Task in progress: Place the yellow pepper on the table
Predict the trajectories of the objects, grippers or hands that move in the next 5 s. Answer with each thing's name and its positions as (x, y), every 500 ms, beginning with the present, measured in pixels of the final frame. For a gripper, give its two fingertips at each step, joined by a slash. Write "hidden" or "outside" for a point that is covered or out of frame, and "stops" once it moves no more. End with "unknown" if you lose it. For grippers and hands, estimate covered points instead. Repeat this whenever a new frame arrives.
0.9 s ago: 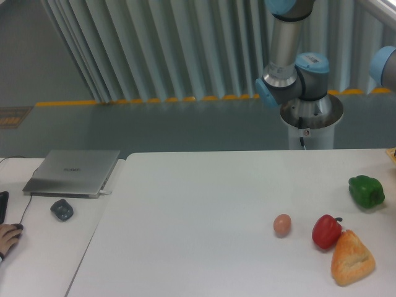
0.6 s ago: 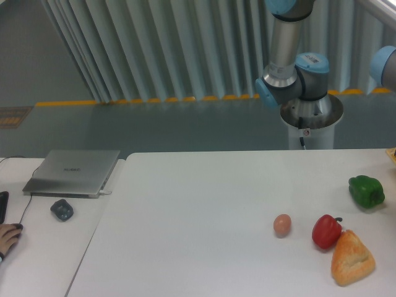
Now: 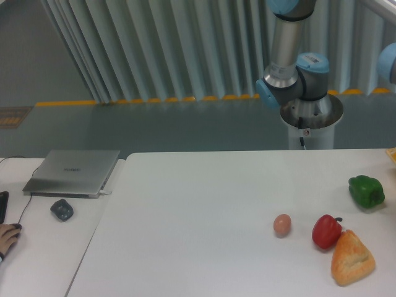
yellow bell pepper: hidden hidden hidden hidden hidden hidden hidden hidden hidden (395, 184) (382, 199)
gripper: outside outside outside outside outside outside outside outside outside outside (387, 208)/(370, 204)

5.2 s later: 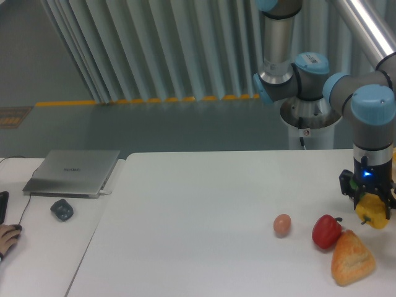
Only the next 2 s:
yellow bell pepper: (372, 211) (366, 217) (390, 225) (389, 223) (388, 220)
gripper: (381, 216)/(364, 212) (382, 220)/(355, 212) (378, 221)/(344, 207) (380, 215)/(353, 195) (395, 202)/(374, 177)

